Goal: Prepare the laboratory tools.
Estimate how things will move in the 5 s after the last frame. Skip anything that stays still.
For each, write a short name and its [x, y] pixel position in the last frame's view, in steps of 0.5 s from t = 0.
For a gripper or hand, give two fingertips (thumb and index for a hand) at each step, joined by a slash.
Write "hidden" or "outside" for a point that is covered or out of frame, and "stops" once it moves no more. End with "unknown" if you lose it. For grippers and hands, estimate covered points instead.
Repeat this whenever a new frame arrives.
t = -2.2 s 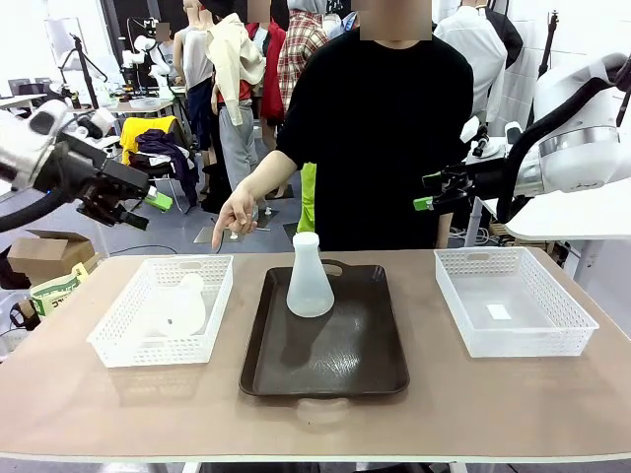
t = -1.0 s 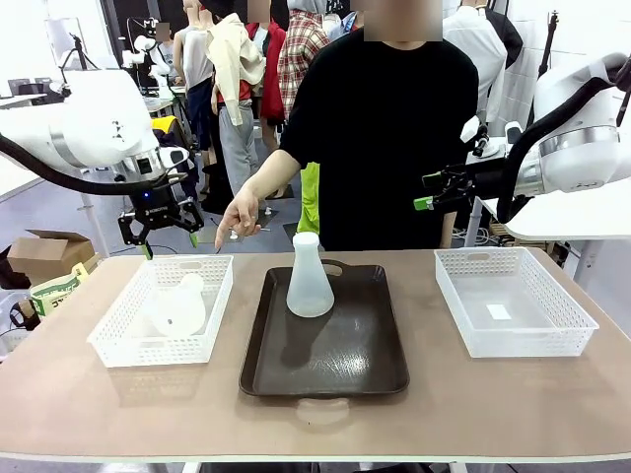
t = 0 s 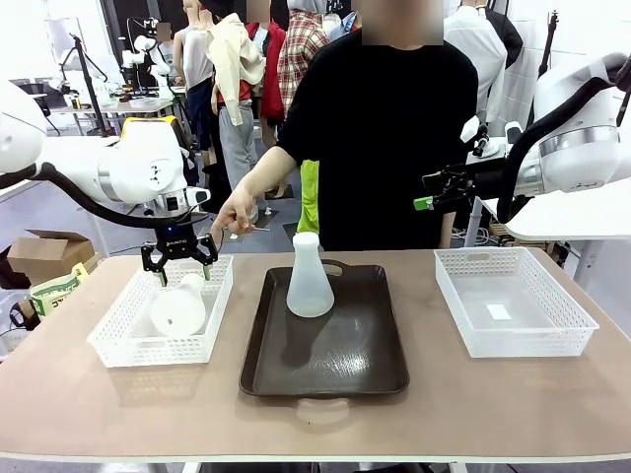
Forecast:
robot's left gripper: [208, 280]/[166, 285] [209, 279]/[169, 285] [210, 280]/[169, 285] [209, 283]/[168, 288] [210, 288]/[172, 293] [205, 292]/[181, 294] [205, 292]/[182, 295] [205, 292]/[182, 295] [205, 292]/[182, 295] [205, 292]/[182, 295] [204, 286]/[179, 288]

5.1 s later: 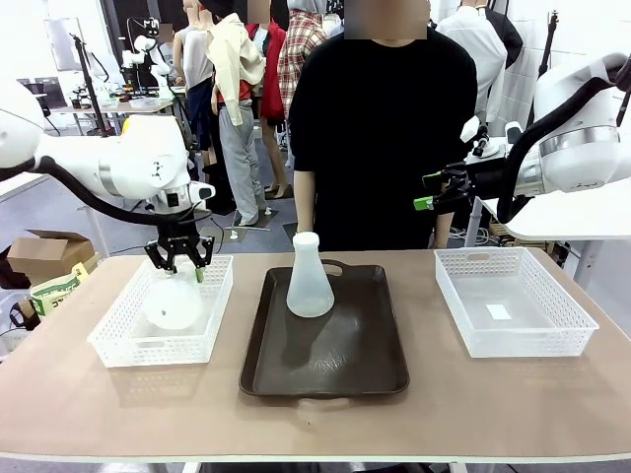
translucent plastic conical flask: [175, 297] [162, 294] [157, 292] [154, 290] [153, 286] [166, 275] [178, 263] [189, 264] [201, 268] [204, 271] [244, 289]
hand on the right: outside [408, 250]/[413, 265] [397, 240]/[401, 263] [384, 227]/[386, 260] [374, 216]/[373, 257] [379, 212]/[372, 257] [384, 208]/[371, 257] [383, 207]/[372, 257] stops
robot's left gripper: [202, 283]/[177, 284] [195, 276]/[169, 277] [185, 268]/[159, 269] [186, 268]/[160, 269] [186, 268]/[160, 269] [188, 268]/[162, 268] [220, 246]/[203, 237] [273, 234]/[267, 219] [227, 244]/[239, 229] [226, 247]/[239, 233] [255, 270]/[271, 252]

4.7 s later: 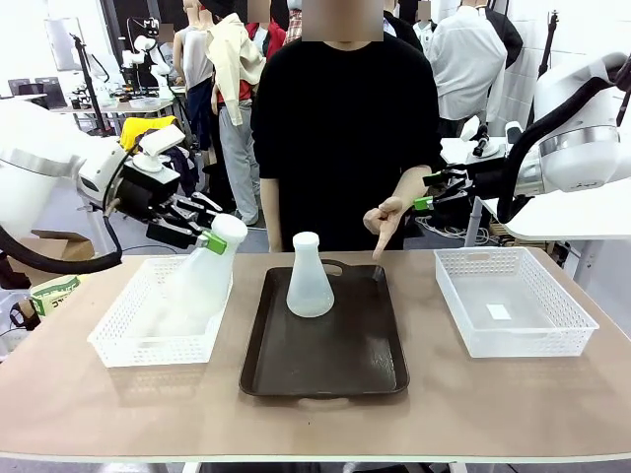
translucent plastic conical flask: [204, 272] [270, 301] [300, 299] [308, 309] [309, 314] [313, 321] stops
hand on the right: [380, 208]/[375, 259] [384, 208]/[378, 259] [380, 206]/[370, 251] [385, 211]/[373, 255] [404, 241]/[410, 254] outside outside outside outside outside outside
robot's left gripper: [226, 249]/[240, 235] [277, 283]/[294, 262] [298, 285]/[314, 260] [304, 292]/[321, 271] [311, 295]/[327, 277] [302, 302]/[326, 277] [296, 306]/[325, 280] stops

